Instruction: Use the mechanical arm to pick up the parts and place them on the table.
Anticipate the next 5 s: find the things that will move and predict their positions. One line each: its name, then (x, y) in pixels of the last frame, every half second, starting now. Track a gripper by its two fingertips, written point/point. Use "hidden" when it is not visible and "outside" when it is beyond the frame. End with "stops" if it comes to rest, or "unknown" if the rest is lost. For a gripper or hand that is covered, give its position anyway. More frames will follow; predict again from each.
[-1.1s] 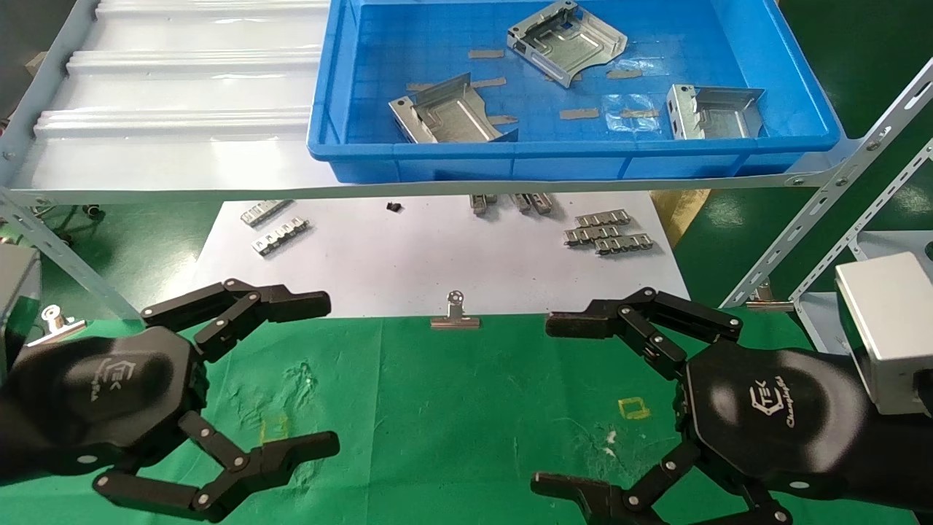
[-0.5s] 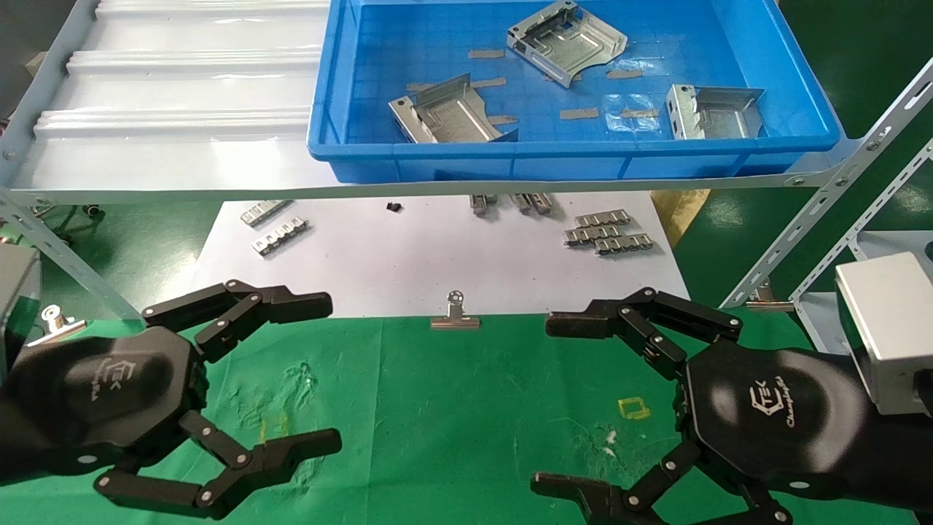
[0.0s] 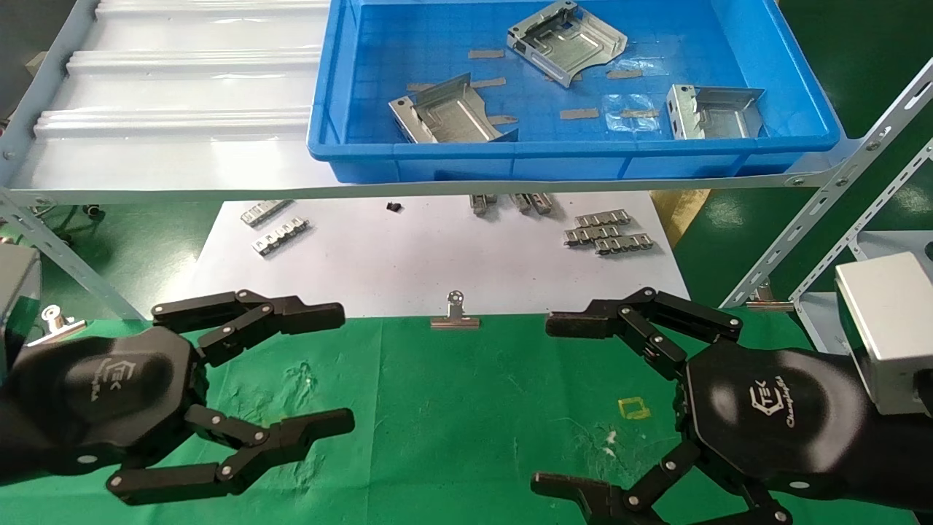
silver sheet-metal bracket: (567, 42) (567, 42) (567, 42) (567, 42) (567, 42) (567, 42) (564, 45) (548, 61) (533, 77) (527, 118) (566, 264)
robot's left gripper: (334, 398)/(330, 298) (347, 370)/(344, 318) (350, 350)/(349, 335) (350, 345)/(349, 339) (350, 345)/(349, 339) (350, 345)/(349, 339) (350, 345)/(349, 339) (350, 345)/(349, 339) (350, 345)/(349, 339) (349, 356)/(348, 330) (348, 365)/(345, 322)
robot's right gripper: (550, 500)/(553, 367) (542, 465)/(549, 341) (521, 136)/(561, 77) (532, 50)/(581, 14) (512, 89)/(557, 58) (509, 80)/(542, 57) (523, 81)/(535, 70) (536, 54)/(539, 51) (526, 17)/(528, 14) (519, 132)/(519, 128) (565, 303)/(565, 298)

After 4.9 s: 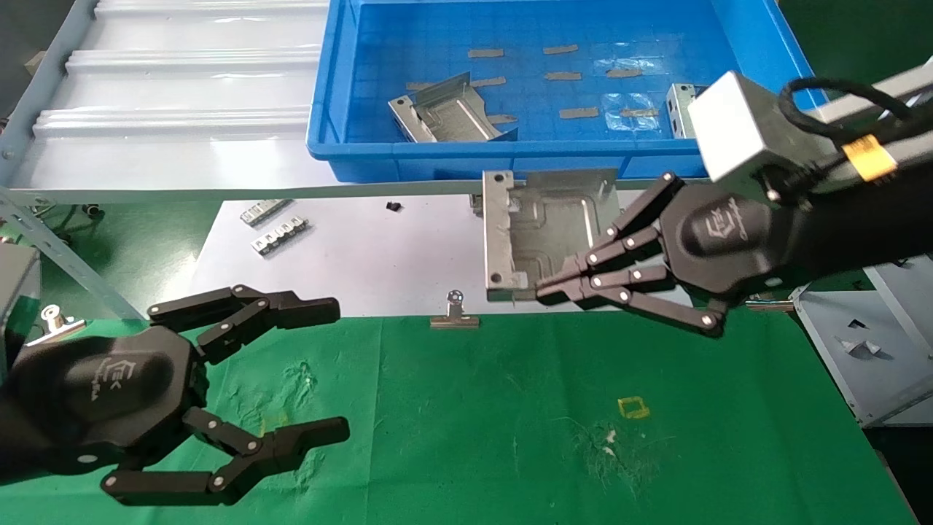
silver sheet-metal bracket: (551, 235) (625, 379) (629, 393) (619, 396) (632, 397) stops
robot's left gripper: (348, 365)/(345, 322) (335, 398)/(331, 299) (326, 411)/(322, 291) stops
robot's right gripper: (554, 251)/(554, 246) (621, 430)/(621, 426) (634, 457)/(633, 454) (631, 459)/(630, 456) (641, 456)/(640, 453) (649, 450)/(647, 444) (614, 426)/(611, 404) (601, 432)/(596, 380) (558, 453)/(557, 382) (526, 457)/(529, 375) (524, 461)/(529, 363)

